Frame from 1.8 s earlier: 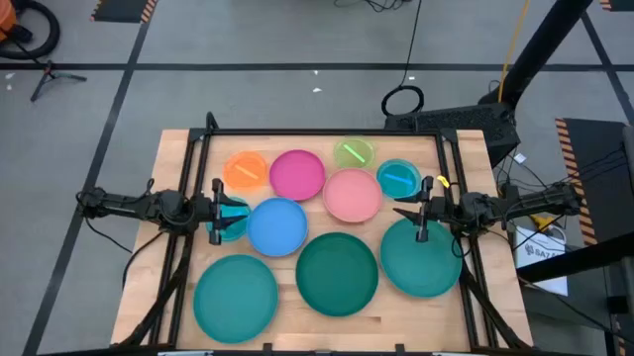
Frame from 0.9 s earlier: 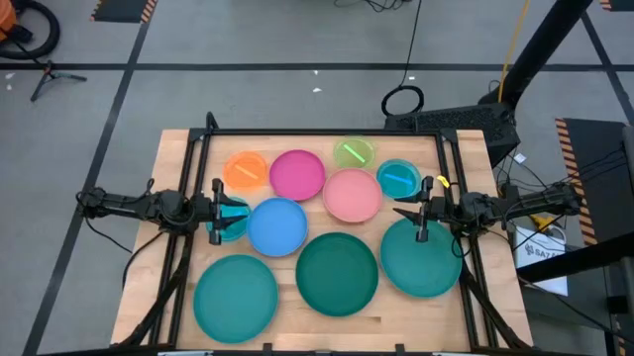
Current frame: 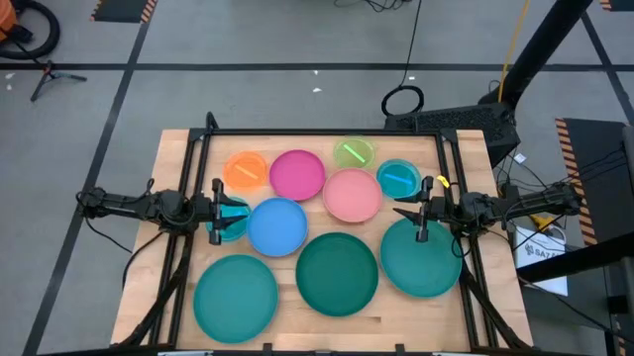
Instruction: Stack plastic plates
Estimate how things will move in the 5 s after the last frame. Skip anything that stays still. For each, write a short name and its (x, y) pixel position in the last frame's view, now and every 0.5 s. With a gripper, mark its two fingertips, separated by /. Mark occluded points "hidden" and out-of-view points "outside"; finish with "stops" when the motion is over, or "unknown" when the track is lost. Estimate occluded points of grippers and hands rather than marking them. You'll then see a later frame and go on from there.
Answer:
robot's left gripper: (247, 206)/(247, 216) (247, 206)/(247, 216) (247, 206)/(247, 216) (247, 205)/(247, 216) (231, 190)/(230, 201) (226, 187)/(224, 197) (227, 187)/(224, 197) (220, 180)/(221, 191) stops
robot's right gripper: (393, 210)/(394, 202) (393, 210)/(394, 202) (393, 210)/(394, 202) (393, 202)/(394, 195) (376, 202)/(377, 196) (358, 213)/(359, 206) (338, 229)/(339, 221) (335, 241)/(336, 233) (348, 232)/(351, 226) (337, 230)/(341, 224) (345, 239)/(350, 234)

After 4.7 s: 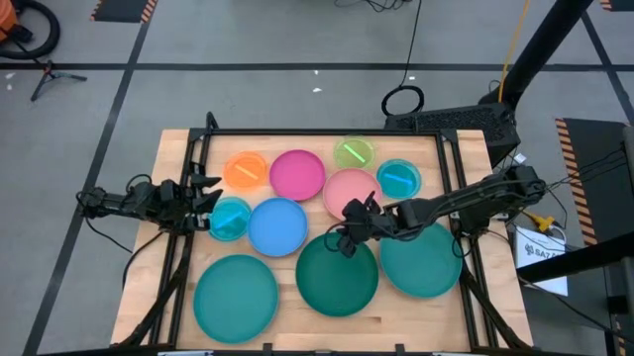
large dark green plate: (337, 274) (337, 274) (337, 274) (337, 274) (337, 274) (337, 274) (335, 276) (325, 272) (333, 272) (379, 263) (404, 250)
robot's right gripper: (335, 231)/(339, 225) (357, 239)/(363, 234) (358, 242)/(364, 237) (355, 243)/(365, 234) (354, 243)/(363, 235) (348, 244)/(356, 236) (351, 241)/(353, 239) (352, 241)/(352, 241) (356, 238)/(356, 238) (404, 225)/(405, 225) (433, 222)/(434, 221)

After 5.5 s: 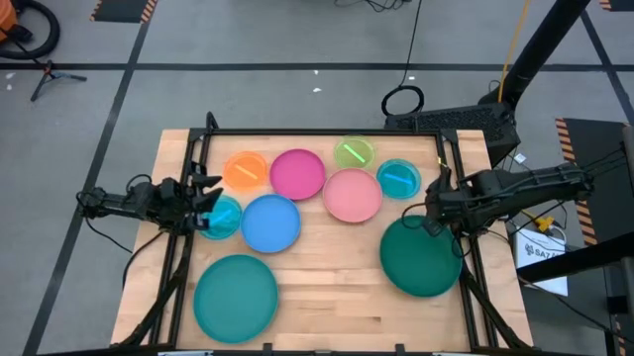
robot's left gripper: (221, 178)/(222, 188) (238, 193)/(236, 201) (251, 200)/(249, 206) (276, 211)/(276, 220) (292, 235)/(294, 244) (252, 264)/(255, 273) (235, 259)/(237, 269) (233, 257)/(235, 267) stops
robot's right gripper: (430, 217)/(435, 213) (383, 212)/(385, 206) (359, 230)/(360, 222) (353, 241)/(353, 233) (372, 228)/(371, 220) stops

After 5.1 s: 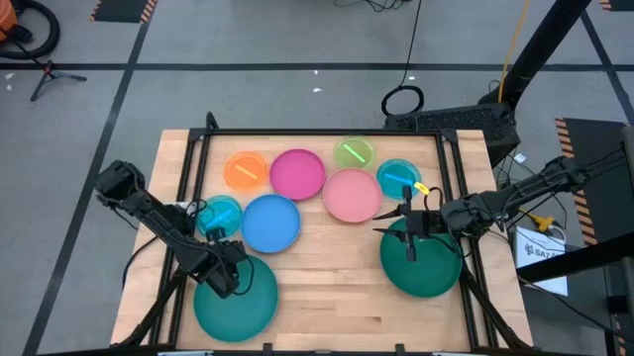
large teal plate: (236, 298) (241, 300) (250, 302) (259, 299) (280, 278) (304, 255) (323, 232) (317, 218) (315, 221) (314, 224) (312, 227)
robot's left gripper: (233, 253)/(235, 262) (236, 257)/(237, 261) (242, 261)/(243, 262) (246, 256)/(246, 257) (263, 253)/(263, 254) (284, 228)/(285, 229) (297, 194)/(297, 195) (290, 187)/(291, 188) (287, 191)/(288, 192) (286, 196)/(287, 197) (286, 197)/(287, 198)
robot's right gripper: (374, 227)/(373, 219) (374, 227)/(373, 219) (374, 227)/(373, 219) (374, 227)/(373, 219) (374, 227)/(373, 219) (374, 227)/(373, 219) (366, 233)/(366, 223) (351, 229)/(355, 221) (357, 238)/(364, 234) (345, 242)/(351, 236) (348, 221)/(354, 215)

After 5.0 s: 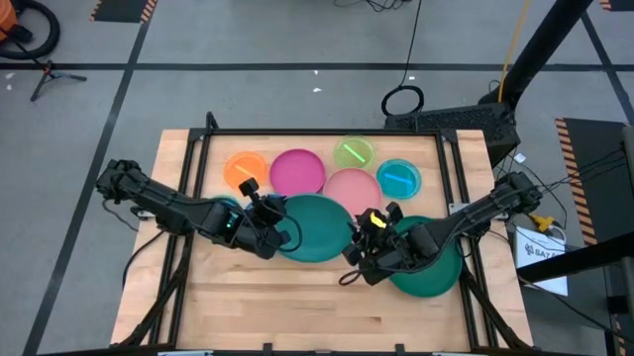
large teal plate: (312, 227) (311, 228) (311, 230) (324, 237) (379, 252) (412, 249) (417, 253) (421, 256) stops
robot's left gripper: (286, 197)/(287, 198) (287, 197)/(287, 198) (287, 197)/(287, 198) (285, 195)/(290, 204) (286, 192)/(293, 206) (285, 194)/(292, 207) (285, 194)/(292, 207) (285, 199)/(292, 213) (281, 202)/(288, 215) stops
robot's right gripper: (348, 221)/(354, 215) (344, 215)/(351, 209) (346, 212)/(347, 212) (350, 216)/(350, 216) (413, 214)/(413, 213) (430, 213)/(431, 212) (435, 218)/(439, 213) (408, 209)/(413, 202) (411, 230)/(413, 226) (401, 238)/(401, 238) (394, 240)/(394, 240)

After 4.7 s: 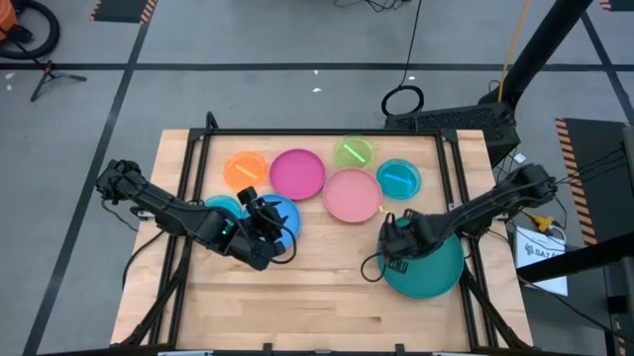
medium blue plate: (270, 223) (270, 223) (270, 223) (270, 223) (270, 223) (270, 223) (270, 223) (270, 223) (270, 223) (280, 225) (289, 227)
robot's left gripper: (281, 202)/(288, 215) (281, 204)/(288, 218) (281, 204)/(288, 218) (279, 214)/(285, 227) (263, 220)/(269, 232) (272, 203)/(275, 215) (273, 192)/(274, 204) (267, 191)/(269, 202) (268, 194)/(269, 202) (270, 201)/(270, 202) (276, 201)/(276, 201)
robot's right gripper: (395, 241)/(395, 241) (394, 238)/(394, 238) (379, 234)/(379, 234) (370, 233)/(370, 233) stops

